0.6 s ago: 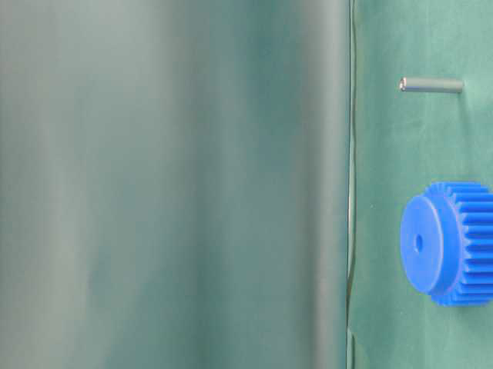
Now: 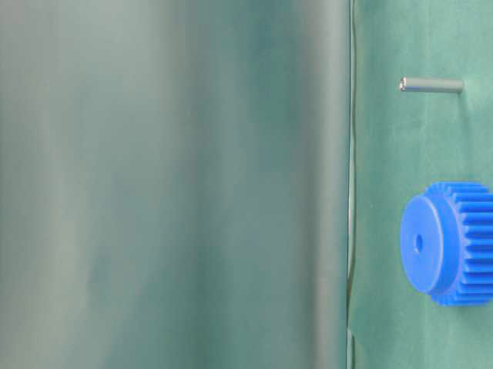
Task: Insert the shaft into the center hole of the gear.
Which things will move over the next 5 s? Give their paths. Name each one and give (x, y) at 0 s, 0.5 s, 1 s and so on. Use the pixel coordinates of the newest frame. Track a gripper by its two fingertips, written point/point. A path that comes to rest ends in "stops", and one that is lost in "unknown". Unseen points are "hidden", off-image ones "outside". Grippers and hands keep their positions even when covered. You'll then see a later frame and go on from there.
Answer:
metal shaft: (431, 85) (431, 85) (431, 85) (424, 86) (389, 90) (355, 96) (367, 148) (379, 200) (387, 241) (385, 247) (385, 251)
black gripper: outside outside outside (409, 85)/(393, 87) (373, 89)/(361, 89) (338, 94)/(330, 93) (350, 149)/(342, 146) (362, 203)/(355, 200) (371, 246)/(364, 242) (369, 254)/(362, 250) (370, 258)/(363, 254)

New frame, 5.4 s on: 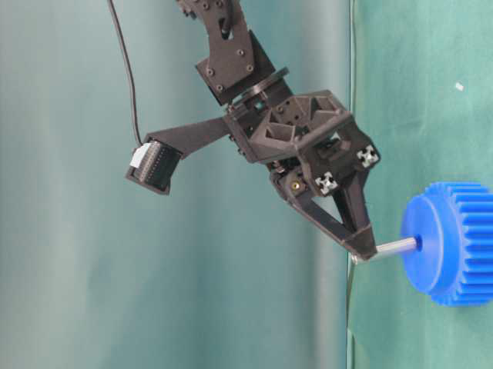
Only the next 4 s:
metal shaft: (384, 251) (380, 248) (381, 245) (384, 243) (384, 245) (384, 246) (389, 247) (405, 246) (422, 245)
black gripper: (370, 258)/(363, 254) (365, 254)/(358, 250) (366, 250)/(359, 246) (368, 247)/(361, 243) (368, 249)/(361, 245) (368, 250)/(361, 246) (374, 251)/(367, 247) (392, 249)/(385, 245) (409, 247)/(402, 243)

